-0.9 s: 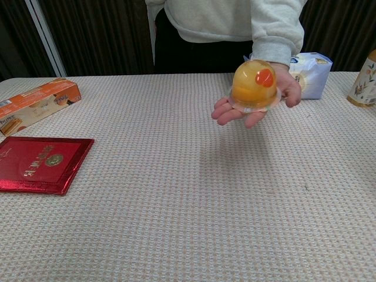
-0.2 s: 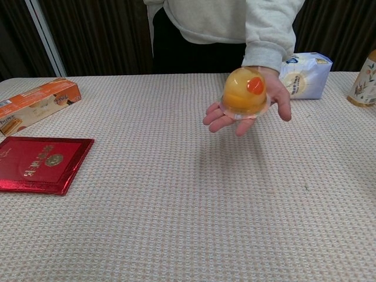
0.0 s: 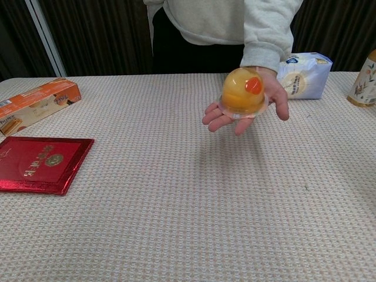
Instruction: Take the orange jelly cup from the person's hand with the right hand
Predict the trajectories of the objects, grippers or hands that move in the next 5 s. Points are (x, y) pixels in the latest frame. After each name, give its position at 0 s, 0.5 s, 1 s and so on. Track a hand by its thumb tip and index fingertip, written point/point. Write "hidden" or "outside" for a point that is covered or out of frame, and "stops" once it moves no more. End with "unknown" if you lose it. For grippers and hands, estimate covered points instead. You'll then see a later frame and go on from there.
orange jelly cup: (243, 93) (248, 93) (238, 101) (228, 102) (226, 101) (228, 103) (233, 98) (285, 118) (334, 172) (345, 197) (345, 197)
human hand (left): (284, 119)/(238, 133) (290, 118)/(244, 133) (280, 123)/(236, 139) (267, 128)/(220, 138) (264, 129)/(215, 137) (267, 129)/(219, 141) (265, 130)/(217, 145) (265, 127)/(219, 142) (271, 122)/(225, 136) (276, 116)/(230, 130) (277, 112)/(232, 126)
robot hand (right): outside (349, 103)/(321, 49) (261, 119)/(241, 76) (242, 110)/(227, 70) (226, 111)/(215, 76) (216, 109)/(211, 86) (219, 96)/(214, 80) (275, 115)/(268, 98) (326, 170)/(317, 152) (337, 184)/(325, 158) (344, 107)/(352, 91)

